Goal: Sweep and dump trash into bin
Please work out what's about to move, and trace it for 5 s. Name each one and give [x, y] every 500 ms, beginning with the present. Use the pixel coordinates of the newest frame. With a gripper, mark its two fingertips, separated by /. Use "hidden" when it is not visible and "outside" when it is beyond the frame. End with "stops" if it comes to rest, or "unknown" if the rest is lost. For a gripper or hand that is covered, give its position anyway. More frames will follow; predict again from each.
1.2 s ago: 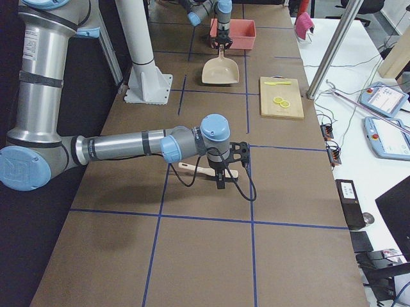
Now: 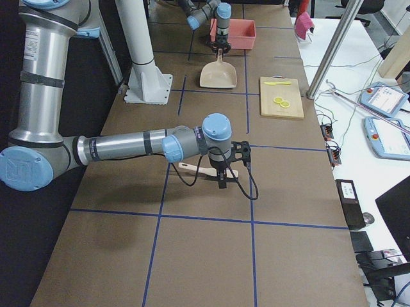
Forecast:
robot's left gripper: [221, 58]/[217, 58] [221, 59]/[217, 59] [222, 60]/[216, 59] [227, 54]/[214, 54] [226, 40]/[213, 41] [234, 23]/[222, 26] outside/[227, 3] outside outside outside/[226, 1] outside
robot's right gripper: [221, 165]/[223, 185] [222, 165]/[223, 185] [222, 164]/[223, 184] [222, 164]/[224, 184] [222, 163]/[224, 183] [225, 162]/[227, 182] [224, 165]/[226, 186] [221, 178]/[225, 199] [218, 186]/[221, 207] stops

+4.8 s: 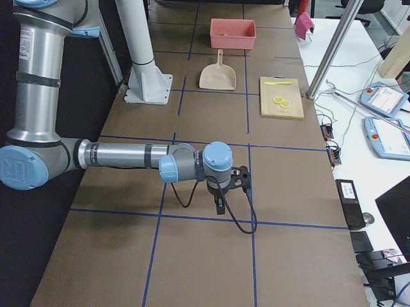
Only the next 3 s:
robot's right gripper: [217, 188]/[220, 210] [217, 189]/[220, 211] [215, 198]/[216, 220] [217, 201]/[217, 224] [219, 197]/[219, 220] [217, 198]/[216, 222] [217, 199]/[216, 222]

